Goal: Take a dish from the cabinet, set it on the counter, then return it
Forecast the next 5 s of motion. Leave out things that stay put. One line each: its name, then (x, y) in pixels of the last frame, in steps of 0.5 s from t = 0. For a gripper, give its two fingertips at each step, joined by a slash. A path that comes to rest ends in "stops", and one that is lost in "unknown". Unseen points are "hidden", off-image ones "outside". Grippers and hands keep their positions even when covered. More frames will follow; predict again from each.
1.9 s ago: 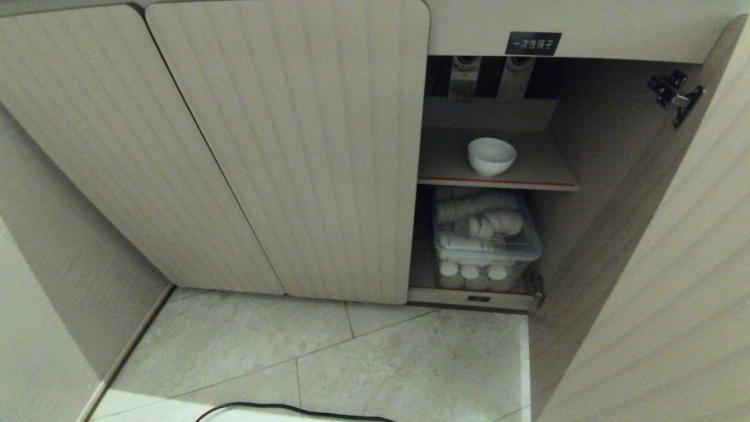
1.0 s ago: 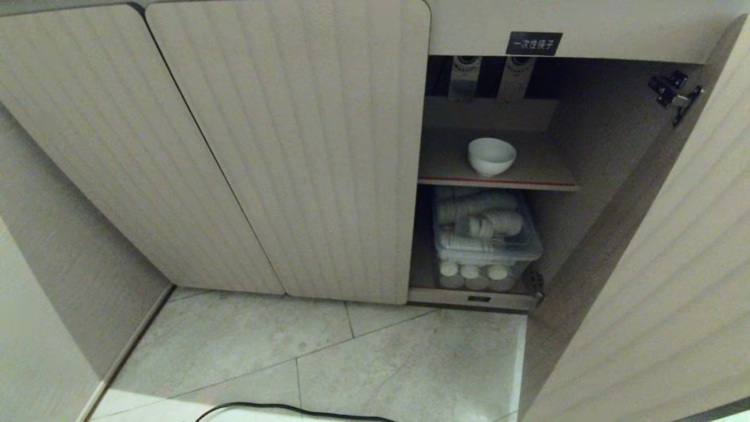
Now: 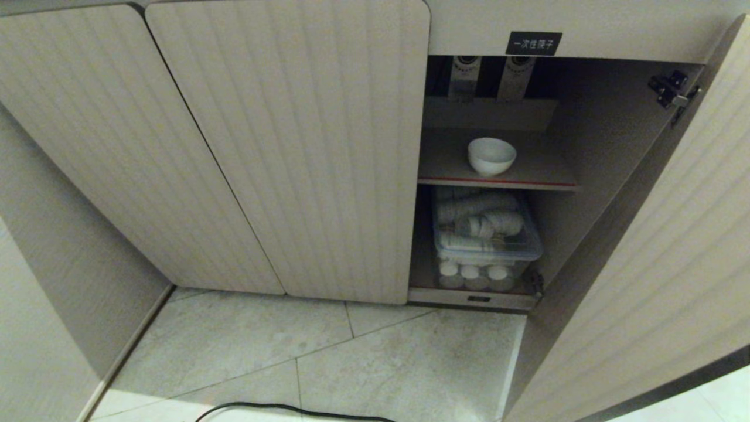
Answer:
ribbed beige cabinet door: (673, 282) (664, 272) (653, 257) (638, 233) (612, 197) (591, 175) (572, 165) (558, 157) (553, 151) (549, 146) (548, 142)
robot's right gripper: outside (745, 209)/(748, 210) (722, 199)/(724, 199) (696, 165)/(699, 165) (667, 155)/(669, 156) (655, 158)/(657, 158) (641, 144)/(644, 145) (607, 112)/(609, 113) (590, 121)/(593, 121) (623, 124)/(626, 124) (703, 152)/(706, 152)

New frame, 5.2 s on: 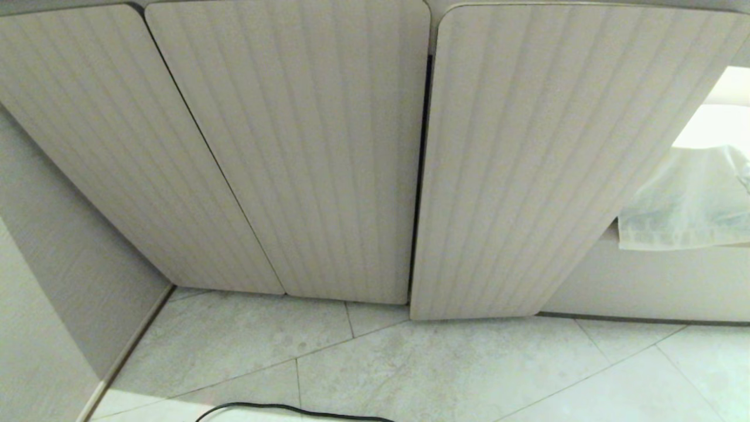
robot's right gripper: (738, 173)/(742, 174) outside outside outside outside outside outside stops

